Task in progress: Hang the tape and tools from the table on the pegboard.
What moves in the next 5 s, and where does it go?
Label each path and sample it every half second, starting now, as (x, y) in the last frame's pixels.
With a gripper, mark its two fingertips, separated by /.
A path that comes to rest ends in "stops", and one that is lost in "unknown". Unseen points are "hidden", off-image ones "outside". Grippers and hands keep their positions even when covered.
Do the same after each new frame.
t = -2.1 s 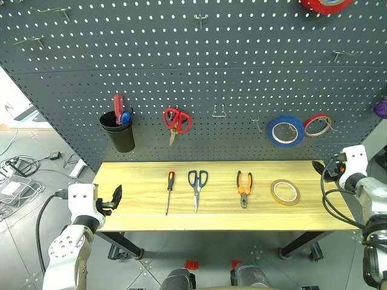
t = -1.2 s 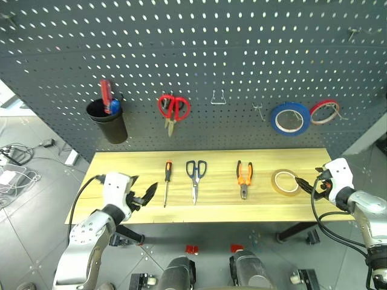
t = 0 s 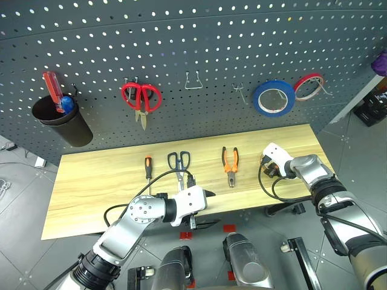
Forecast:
yellow tape roll: (273, 164) (285, 158) (260, 131) (234, 104) (231, 97) (229, 92) stops
orange-handled pliers: (230, 166) (230, 166) (228, 166) (226, 166) (225, 163) (223, 159) (223, 159) (223, 159) (224, 159) (224, 159) (214, 139)
blue-handled scissors: (180, 170) (180, 170) (177, 171) (175, 171) (173, 169) (170, 167) stops
black and orange screwdriver: (149, 176) (149, 176) (146, 177) (145, 178) (142, 177) (138, 175) stops
left gripper: (216, 195)/(221, 220) (209, 178)/(219, 200) (192, 159)/(207, 178) (180, 152)/(197, 170) (173, 170)/(186, 191) (167, 191)/(176, 214) (167, 189)/(175, 212) (167, 187)/(176, 210) (167, 187)/(176, 210) (167, 187)/(176, 209) (157, 176)/(170, 195)
right gripper: (264, 171)/(273, 162) (281, 170)/(285, 167) (252, 147)/(257, 144) (223, 131)/(231, 125) (218, 153)/(237, 143) (216, 156)/(237, 152) (212, 153)/(233, 149) (205, 153)/(229, 149) (208, 159)/(230, 153) (214, 160)/(230, 156) (210, 148)/(221, 145)

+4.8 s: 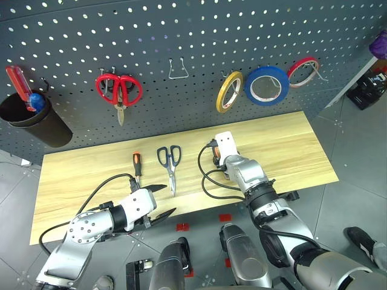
yellow tape roll: (229, 92) (229, 92) (229, 92) (239, 92) (244, 92) (246, 93) (248, 93) (243, 92) stops
orange-handled pliers: (223, 158) (199, 111) (173, 28) (170, 27) (182, 41) (195, 53) (203, 58) (199, 59) (198, 59) stops
blue-handled scissors: (170, 167) (170, 167) (170, 167) (175, 164) (178, 163) (181, 163) (182, 162) (179, 162) (178, 158) (171, 150) (148, 121)
black and orange screwdriver: (138, 175) (138, 175) (138, 175) (144, 172) (147, 170) (149, 169) (151, 168) (147, 168) stops
left gripper: (167, 185)/(177, 208) (141, 162)/(159, 176) (141, 132)/(163, 147) (145, 124)/(167, 138) (145, 125)/(168, 138) (145, 126)/(169, 138) (146, 152)/(172, 158) (160, 161)/(186, 162) (170, 162)/(182, 162) (168, 156)/(173, 157) (145, 131)/(149, 132)
right gripper: (218, 161)/(229, 158) (198, 128)/(209, 124) (172, 49)/(185, 44) (164, 43)/(183, 35) (174, 54)/(195, 43) (187, 65)/(210, 50) (181, 137)/(199, 115) (185, 180)/(199, 156) (187, 179)/(203, 157) (190, 175)/(205, 151) (190, 164)/(205, 136)

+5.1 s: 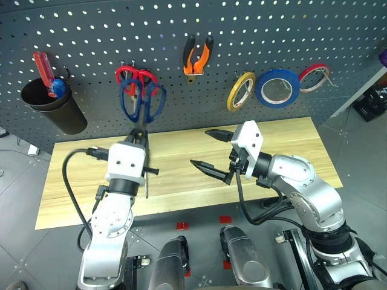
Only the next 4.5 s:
yellow tape roll: (241, 92) (242, 91) (241, 91) (241, 91) (241, 91) (242, 93) (242, 95) (240, 96) (232, 96) (233, 98)
orange-handled pliers: (197, 58) (197, 57) (195, 57) (195, 57) (195, 57) (199, 59) (198, 62) (196, 64) (186, 66) (186, 69)
blue-handled scissors: (141, 114) (138, 107) (136, 92) (137, 95) (137, 95) (139, 95) (140, 98) (140, 100) (130, 103) (129, 105)
black and orange screwdriver: (146, 170) (145, 170) (144, 170) (144, 170) (141, 170) (111, 145) hidden hidden hidden hidden
left gripper: (138, 124)/(143, 124) (136, 116)/(140, 117) (125, 148)/(154, 147) (120, 154)/(146, 153) (136, 158)/(143, 158) (107, 134)/(116, 135) (40, 79)/(44, 77) (4, 53)/(13, 52) (2, 62)/(8, 60) (13, 68)/(41, 61)
right gripper: (190, 160)/(204, 132) (184, 148)/(201, 118) (184, 161)/(197, 132) (177, 173)/(190, 147) (174, 176)/(187, 149) (176, 167)/(187, 134) (163, 148)/(175, 112) (154, 137)/(166, 99) (155, 139)/(167, 101) (161, 137)/(174, 100)

